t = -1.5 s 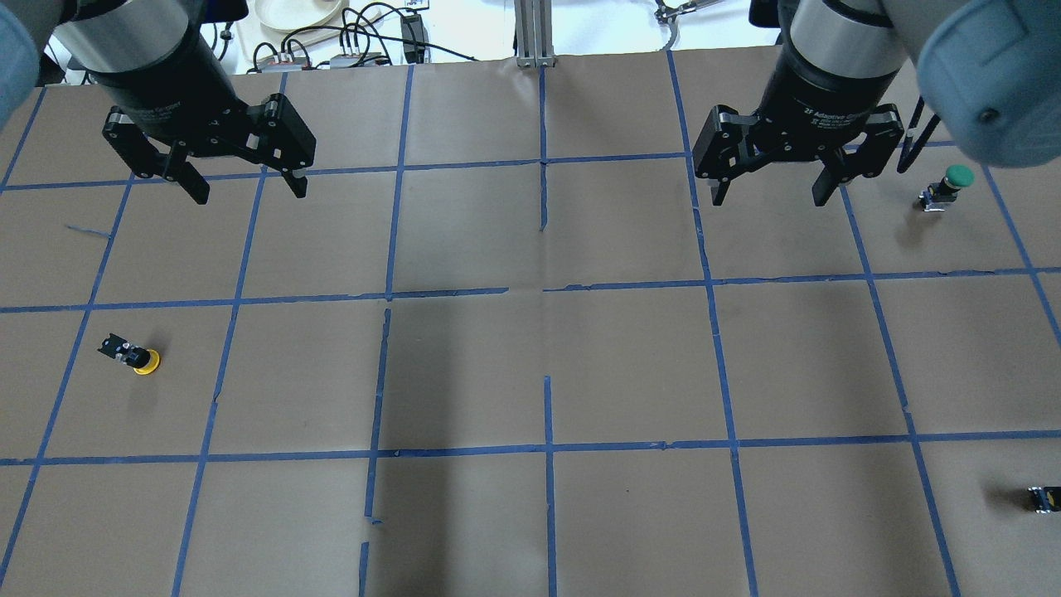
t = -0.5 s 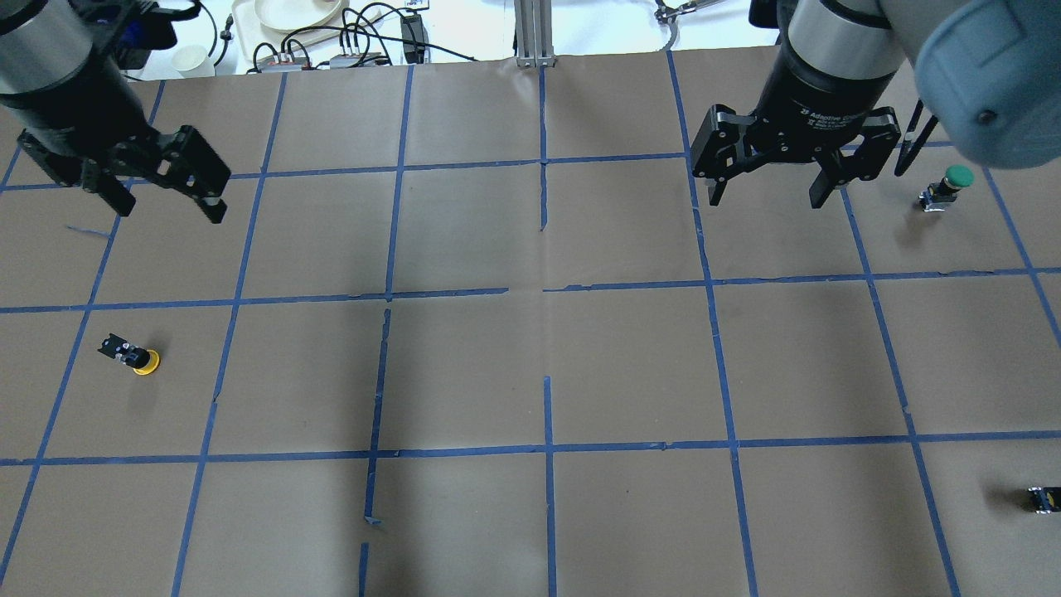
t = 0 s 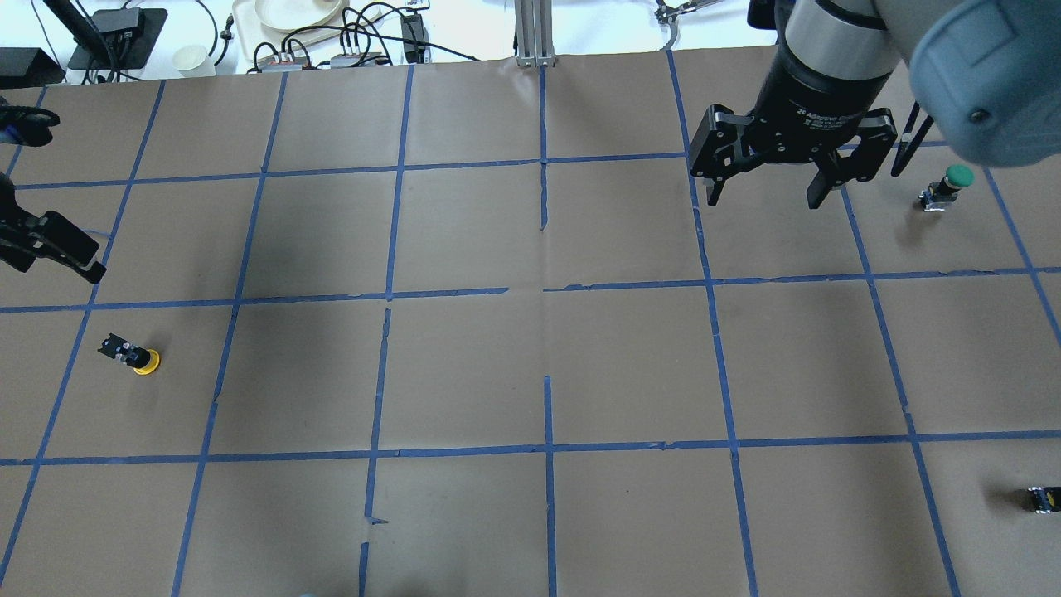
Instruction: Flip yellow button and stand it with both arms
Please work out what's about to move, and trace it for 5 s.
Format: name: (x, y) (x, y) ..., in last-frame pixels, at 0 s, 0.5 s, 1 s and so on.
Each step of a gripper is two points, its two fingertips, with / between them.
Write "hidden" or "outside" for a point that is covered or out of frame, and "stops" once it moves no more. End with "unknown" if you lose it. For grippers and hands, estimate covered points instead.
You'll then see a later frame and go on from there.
yellow push button: (131, 353) (131, 353) (131, 353) (131, 353) (131, 353) (131, 353) (133, 352) (160, 335) (283, 268) (405, 202) (499, 150)
robot's left gripper: (31, 267)/(97, 277) (42, 292)/(97, 310) (69, 309)/(116, 332) (83, 326)/(130, 349) (88, 327)/(132, 349) (99, 328)/(141, 350) (109, 336)/(137, 351) (125, 327)/(143, 336) (236, 258)/(256, 260) (399, 204)/(416, 193) (481, 147)/(489, 120)
robot's right gripper: (715, 199)/(808, 203) (709, 194)/(798, 198) (706, 192)/(793, 195) (704, 193)/(790, 195) (700, 188)/(785, 191) (700, 179)/(785, 184) (710, 166)/(795, 172) (709, 168)/(797, 173) (715, 166)/(806, 173) stops

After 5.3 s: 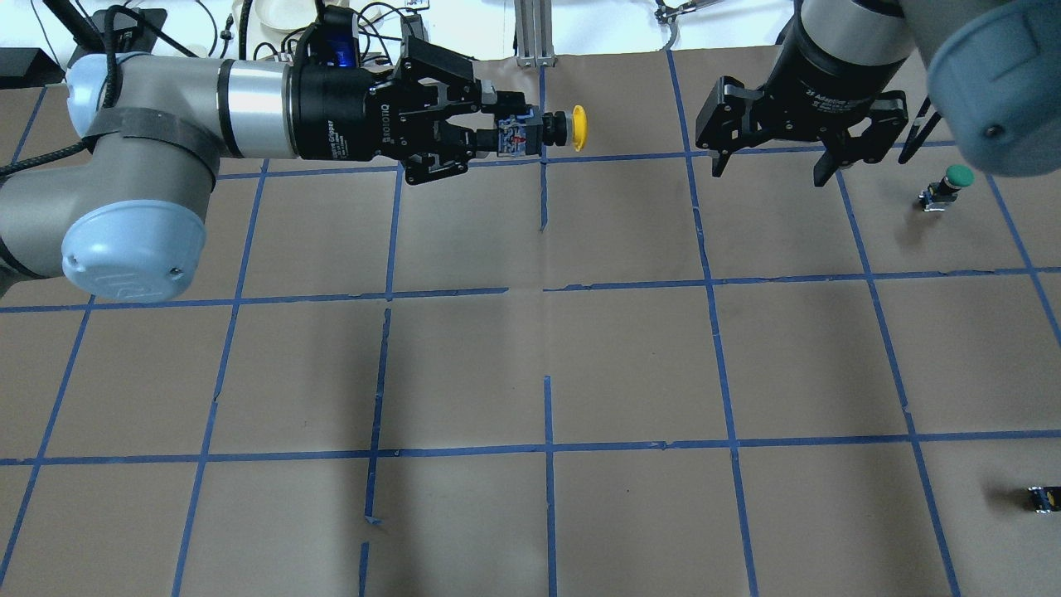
yellow push button: (540, 131) (561, 121) (565, 119) (566, 113) (571, 110) (587, 117) (592, 118) (592, 118) (592, 119) (592, 118) (599, 124)
robot's left gripper: (519, 139)/(525, 106) (541, 130)/(545, 93) (546, 130)/(550, 93) (547, 124)/(551, 86) (549, 121)/(554, 83) (570, 129)/(575, 90) (572, 129)/(577, 90) (572, 129)/(577, 91) (572, 130)/(577, 91) (571, 129)/(576, 89) (550, 145)/(560, 55)
robot's right gripper: (720, 170)/(813, 179) (725, 166)/(818, 176) (761, 149)/(853, 163) (744, 116)/(801, 190) (686, 41)/(711, 146) (656, 27)/(680, 132) (634, 63)/(661, 166) (623, 69)/(650, 173) (616, 95)/(632, 154) (616, 100)/(628, 144) (618, 98)/(630, 142)

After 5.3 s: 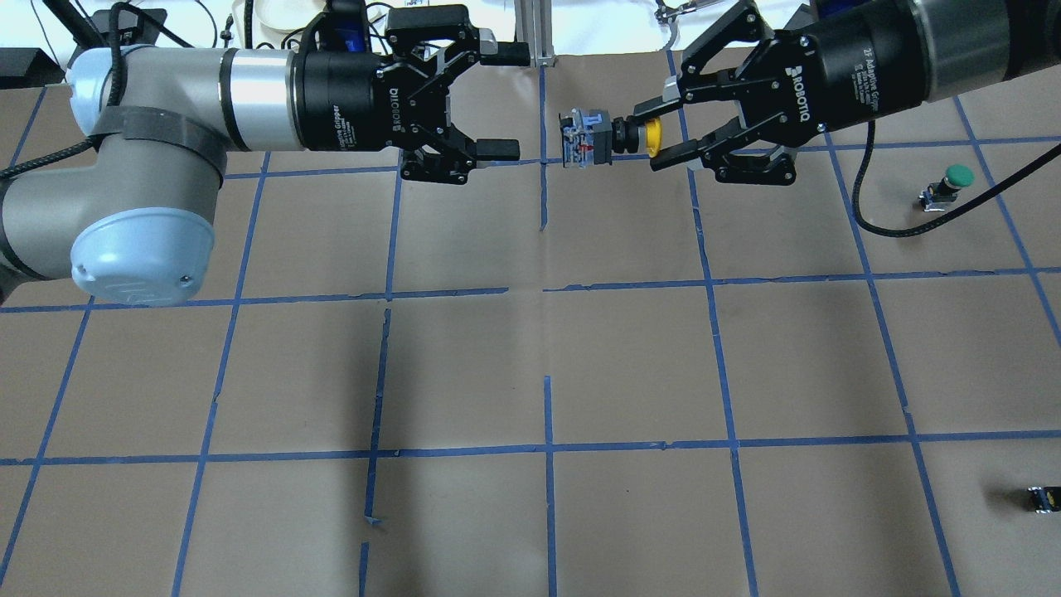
yellow push button: (608, 138) (704, 239) (776, 265) (846, 282) (915, 298) (976, 303) (1006, 313) (1031, 323) (1031, 332) (1016, 336) (1009, 339)
robot's left gripper: (522, 146)/(532, 59) (468, 176)/(495, 108) (404, 214)/(451, 169) (333, 247)/(395, 224) (266, 236)/(342, 226) (236, 197)/(317, 194) (227, 174)/(311, 171) (227, 171)/(312, 167) (215, 171)/(302, 167) stops
robot's right gripper: (634, 122)/(650, 162) (717, 221)/(745, 238) (807, 277)/(829, 266) (854, 296)/(859, 270) (932, 290)/(925, 261) (995, 298)/(981, 268) (1036, 311)/(1013, 285) (1057, 318)/(1030, 298) (1054, 327)/(1028, 309) (1036, 331)/(1011, 315) (1032, 334)/(1006, 320)

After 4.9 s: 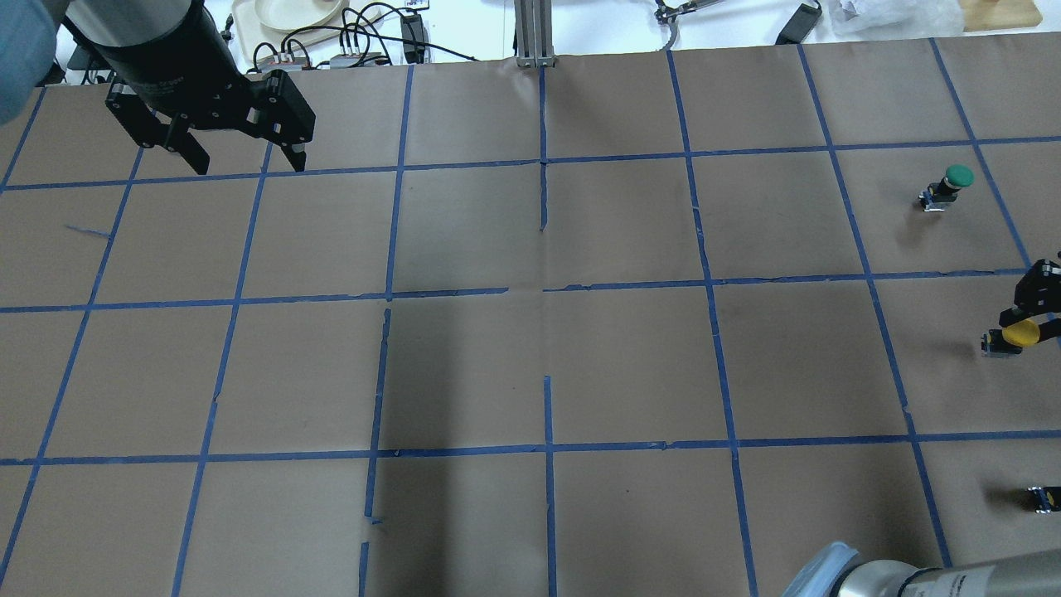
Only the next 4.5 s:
robot's right gripper: (1032, 334)/(1006, 320) (1031, 335)/(1005, 321) (1029, 337)/(1000, 321) (1059, 339)/(999, 304) outside/(1042, 229) (1056, 195)/(1001, 129) (905, 173)/(899, 102) (773, 166)/(828, 119) (702, 168)/(785, 151) (695, 182)/(784, 170)

